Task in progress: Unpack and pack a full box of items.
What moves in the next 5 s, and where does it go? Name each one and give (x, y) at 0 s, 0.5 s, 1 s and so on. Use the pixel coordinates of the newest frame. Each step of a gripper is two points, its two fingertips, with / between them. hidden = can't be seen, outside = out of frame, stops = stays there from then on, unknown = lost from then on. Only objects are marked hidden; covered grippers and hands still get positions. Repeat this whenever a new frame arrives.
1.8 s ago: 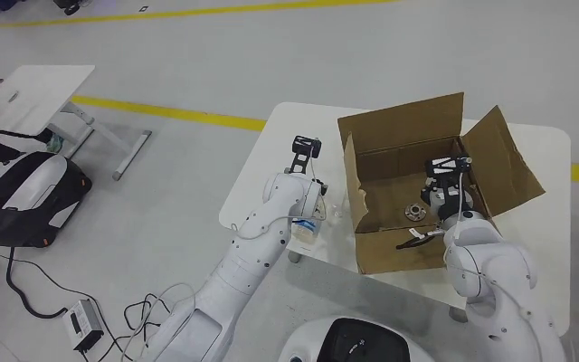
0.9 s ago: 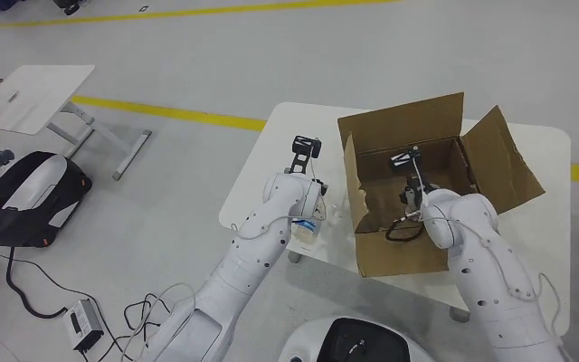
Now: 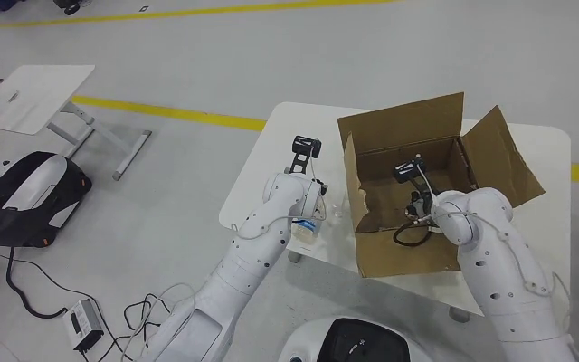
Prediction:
open cardboard box: (424, 186) (431, 191) (432, 195) (433, 199) (434, 201) (433, 201) (431, 203) (429, 205) (428, 205) (426, 204) (422, 203)
robot's right gripper: (411, 202)/(412, 202) (418, 219)/(418, 218) (408, 222)/(408, 222) (409, 229)/(409, 229) (406, 225)/(407, 225) (388, 237)/(406, 218) (387, 250)/(409, 221) (390, 257)/(413, 217) (391, 239)/(418, 202) (383, 248)/(404, 204) (385, 242)/(399, 215)

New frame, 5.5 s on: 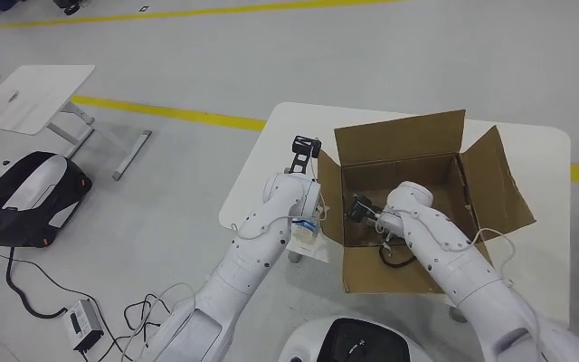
white tube: (388, 227) (379, 209) (388, 192) (404, 184) (429, 168) (463, 165) (546, 197) (576, 237) (576, 243) (570, 254) (535, 256)
robot's left gripper: (283, 175)/(330, 189) (283, 175)/(330, 189) (283, 174)/(330, 188) (272, 166)/(320, 178) stops
robot's right gripper: (388, 235)/(394, 224) (378, 220)/(387, 211) (385, 201)/(397, 193) (393, 191)/(408, 186) (408, 176)/(423, 174) (433, 172)/(448, 169) (541, 191)/(557, 190) outside outside (577, 238)/outside (517, 255)/(534, 260)

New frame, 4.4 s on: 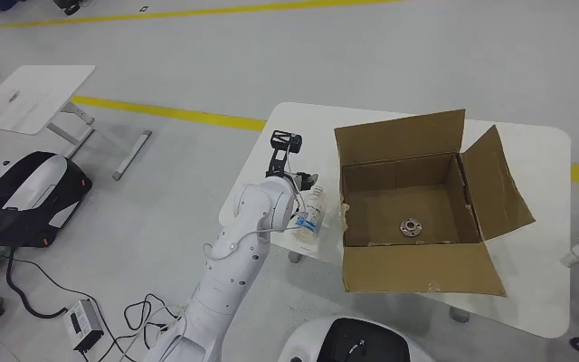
white tube: (577, 253) (542, 256) (515, 256) (499, 255) (487, 253) (487, 253) (487, 253) (487, 253) (487, 253) hidden hidden
robot's right gripper: outside (524, 251)/(541, 256) (507, 259)/(522, 264) (496, 252)/(529, 262) (539, 231)/(572, 241) outside (507, 231)/(508, 231) (477, 191)/(478, 191) (427, 201)/(428, 201) (424, 206)/(424, 206) (414, 224)/(417, 221)

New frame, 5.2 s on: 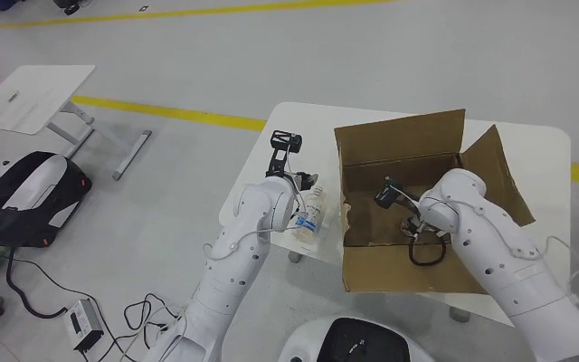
round metal flange: (411, 227) (411, 227) (411, 227) (411, 226) (408, 197) (429, 173) (466, 162) (503, 152) (511, 191) (520, 230) (528, 269)
robot's right gripper: (409, 230)/(421, 216) (407, 232)/(418, 219) (405, 234)/(417, 220) (408, 231)/(414, 225) (404, 205)/(410, 199) (425, 178)/(433, 172) (440, 189)/(449, 182) (493, 159)/(508, 152) (565, 196)/outside (550, 261)/(564, 260) (526, 272)/(538, 270)

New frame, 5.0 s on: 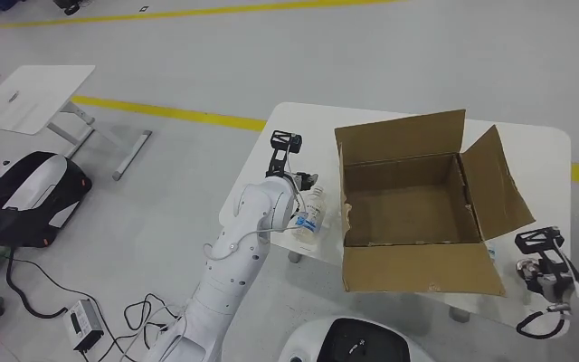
open cardboard box: (418, 203) (418, 203) (418, 203) (418, 203) (418, 203) (419, 201) (421, 200) (427, 192) (420, 188) stops
robot's right gripper: (526, 272)/(538, 270) (505, 274)/(559, 263) outside (488, 212)/(562, 192) (500, 211)/(506, 210) (503, 211)/(503, 211) (503, 205)/(504, 205) (513, 202)/(513, 203) (487, 198)/(505, 207) (576, 175)/(577, 175) outside

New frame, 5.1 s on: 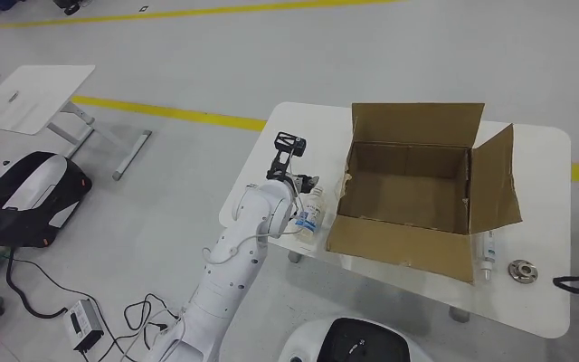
clear bottle with blue label: (309, 215) (309, 215) (309, 215) (309, 215) (309, 215) (310, 215) (310, 215) (308, 206) (303, 181) (304, 167) (317, 169)
robot's left gripper: (274, 164)/(321, 181) (277, 179)/(317, 204) (279, 198)/(319, 219) (281, 201)/(319, 223) (281, 207)/(320, 223) (285, 210)/(323, 228) (286, 213)/(322, 229) (295, 218)/(315, 227) (289, 195)/(311, 201) (302, 177)/(324, 187) (306, 179)/(328, 190)

